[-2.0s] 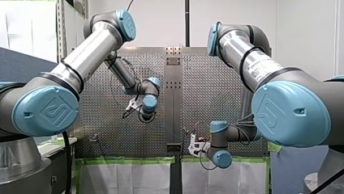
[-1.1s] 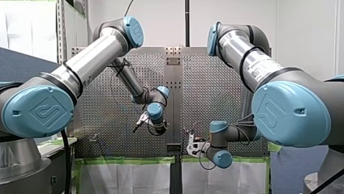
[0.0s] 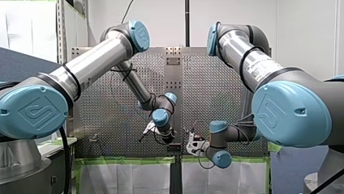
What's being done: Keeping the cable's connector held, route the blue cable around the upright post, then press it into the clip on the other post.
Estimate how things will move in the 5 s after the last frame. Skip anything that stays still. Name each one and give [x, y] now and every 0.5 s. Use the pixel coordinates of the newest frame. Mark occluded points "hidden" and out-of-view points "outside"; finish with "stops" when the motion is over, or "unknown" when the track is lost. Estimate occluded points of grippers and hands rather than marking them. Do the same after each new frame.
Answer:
robot's left gripper: [171, 141] [173, 140] [172, 139] [173, 138] [175, 134] [176, 133] [177, 133] [177, 133] [178, 135] [179, 138] [180, 137]
robot's right gripper: [198, 141] [198, 141] [199, 141] [201, 141] [205, 139] [208, 136] [209, 135] [212, 136] [215, 135] stops

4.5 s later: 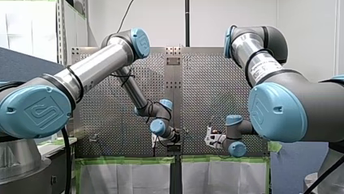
robot's left gripper: [179, 138] [180, 137] [180, 138] [180, 137] [181, 133] [182, 134] [182, 135] [181, 132] [178, 132] stops
robot's right gripper: [216, 135] [217, 135] [217, 135] [216, 133] [216, 132] [216, 132] [217, 134] [218, 132] [220, 129] stops

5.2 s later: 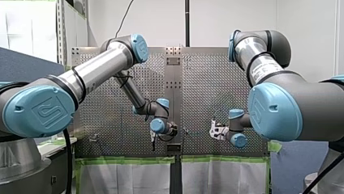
robot's left gripper: [176, 131] [176, 135] [181, 133] [182, 133] [184, 134] [184, 133] [185, 123] [176, 117] [168, 112] [161, 109] [154, 104]

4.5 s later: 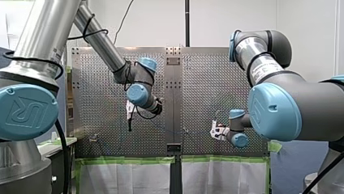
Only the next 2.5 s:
robot's left gripper: [161, 109] [154, 104] [157, 93] stops
robot's right gripper: [222, 129] [222, 130] [214, 128] stops

